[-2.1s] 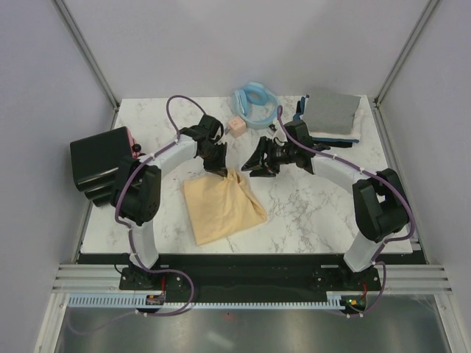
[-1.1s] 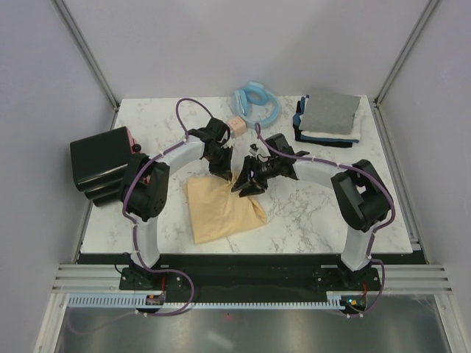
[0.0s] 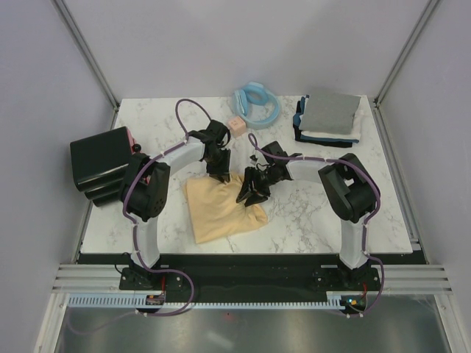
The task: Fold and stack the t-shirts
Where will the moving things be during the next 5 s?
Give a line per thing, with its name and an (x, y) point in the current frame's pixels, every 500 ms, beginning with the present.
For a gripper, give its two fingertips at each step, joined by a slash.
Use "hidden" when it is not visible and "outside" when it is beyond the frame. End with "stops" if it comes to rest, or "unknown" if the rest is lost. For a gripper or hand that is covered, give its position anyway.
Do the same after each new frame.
folded yellow t-shirt: (222, 207) (222, 207) (222, 206) (222, 206) (222, 206) (222, 206) (219, 207) (212, 209) (208, 210) (210, 209) (225, 196)
robot's left gripper: (224, 180)/(228, 180) (230, 164)/(234, 164) (222, 158)/(227, 158) (197, 191)/(204, 190) (191, 211)/(201, 207) (197, 211)/(206, 208) (208, 204)/(217, 202) (212, 209)/(220, 208) (209, 211)/(217, 210) (210, 210)/(218, 209) (204, 197)/(213, 197)
robot's right gripper: (238, 201)/(246, 205) (238, 201)/(246, 205) (233, 189)/(243, 192) (251, 177)/(262, 178) (250, 193)/(261, 195) (244, 191)/(251, 195) (237, 196)/(244, 199) (231, 202)/(237, 204) (221, 208)/(226, 210) (229, 209)/(229, 209) (241, 188)/(241, 188)

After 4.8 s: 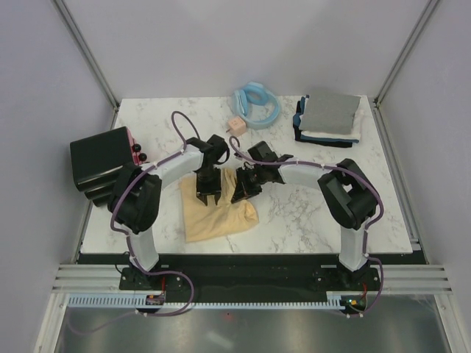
folded yellow t-shirt: (216, 206) (243, 176) (277, 141) (296, 125) (305, 112) (318, 101) (327, 96) (332, 105) (336, 110) stops
robot's left gripper: (208, 204)/(216, 203) (199, 194)/(207, 193) (193, 195)/(202, 195) (189, 201)/(197, 201) (189, 202)/(196, 202) (190, 203)/(197, 203) (192, 205)/(198, 205) (194, 200)/(200, 200) (194, 200)/(199, 200) (196, 201)/(202, 201) (196, 205)/(201, 204)
robot's right gripper: (235, 201)/(235, 201) (259, 169)/(259, 169) (291, 136)/(291, 136) (313, 117)/(313, 117) (319, 106)/(319, 106) (337, 100)/(337, 100) (348, 96)/(348, 96) (353, 112)/(357, 114) (373, 99)/(380, 102) (363, 78)/(367, 80) (346, 114)/(347, 115)

